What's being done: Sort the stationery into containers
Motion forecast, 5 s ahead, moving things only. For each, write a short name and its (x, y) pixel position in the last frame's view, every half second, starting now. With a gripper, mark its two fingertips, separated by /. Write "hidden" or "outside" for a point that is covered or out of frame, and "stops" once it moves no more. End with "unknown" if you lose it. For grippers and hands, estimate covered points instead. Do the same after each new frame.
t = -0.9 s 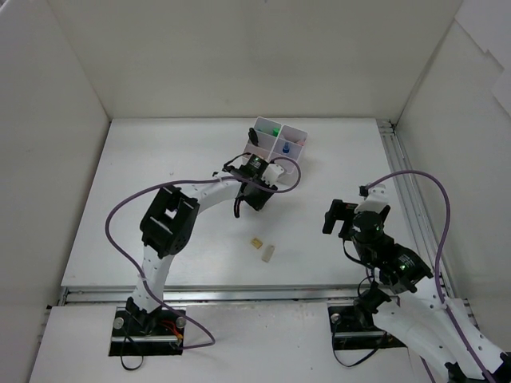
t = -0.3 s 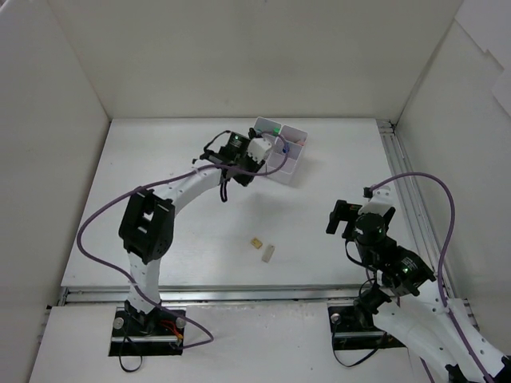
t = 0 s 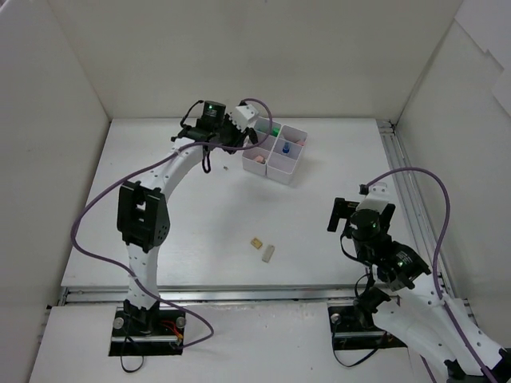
robot's left gripper: (241, 143)/(244, 147) (252, 150)/(254, 155) (253, 146)/(259, 158) (248, 144)/(257, 160) (214, 143)/(234, 155) (225, 145)/(245, 153) (226, 143)/(246, 151) (222, 117)/(245, 124) (166, 189)/(194, 185) (160, 204)/(187, 195) (162, 205)/(189, 197)
robot's right gripper: (335, 213)/(365, 217) (341, 208)/(372, 212) (342, 208)/(373, 212) (332, 210)/(364, 211) (306, 220)/(335, 215) (311, 214)/(342, 212) (314, 212)/(345, 211) (300, 218)/(330, 213) (262, 254)/(289, 247) (261, 258)/(274, 256) (273, 244)/(276, 243)

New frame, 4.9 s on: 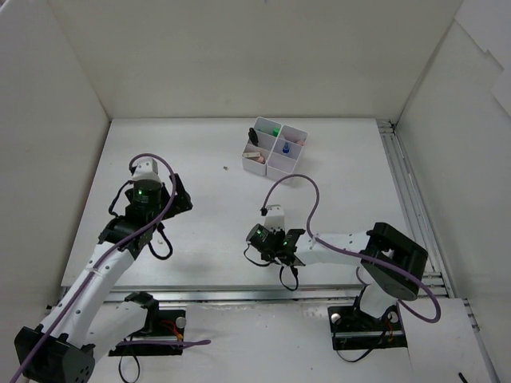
robot's left gripper: (161, 205)/(188, 196) (175, 212)/(201, 207) (195, 223)/(219, 226) (222, 237)/(243, 249) (239, 238)/(259, 254) (248, 237)/(262, 249) (254, 240)/(258, 243) (269, 165)/(273, 168) (279, 165)/(283, 168) (273, 156)/(290, 169) (211, 162)/(239, 172)
robot's right gripper: (270, 250)/(272, 250) (279, 183)/(281, 181) (286, 160)/(287, 158) (279, 167)/(287, 153) (298, 161)/(325, 152) (341, 175)/(371, 181) (350, 181)/(380, 189) (359, 187)/(388, 200) (372, 192)/(400, 207) (370, 195)/(399, 210) (364, 200)/(394, 213)

